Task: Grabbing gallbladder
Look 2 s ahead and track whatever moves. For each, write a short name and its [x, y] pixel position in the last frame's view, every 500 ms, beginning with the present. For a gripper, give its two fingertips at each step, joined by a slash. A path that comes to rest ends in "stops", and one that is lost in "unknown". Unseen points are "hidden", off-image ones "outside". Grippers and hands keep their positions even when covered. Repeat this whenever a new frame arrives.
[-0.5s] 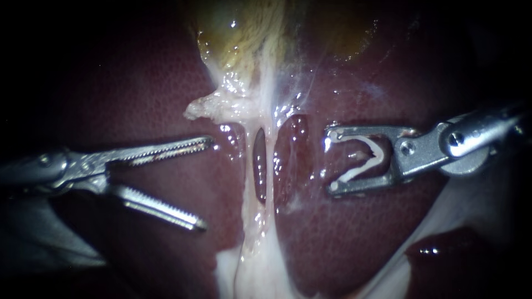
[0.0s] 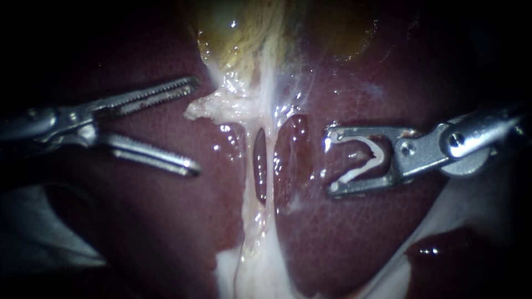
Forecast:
yellow-green gallbladder: [246, 58] [246, 58] [247, 58] [243, 54] [235, 47]
left gripper: [198, 82]/[199, 170] [216, 88]/[219, 148] [221, 114]/[223, 123] [203, 102]/[208, 109] [182, 73]/[187, 82]

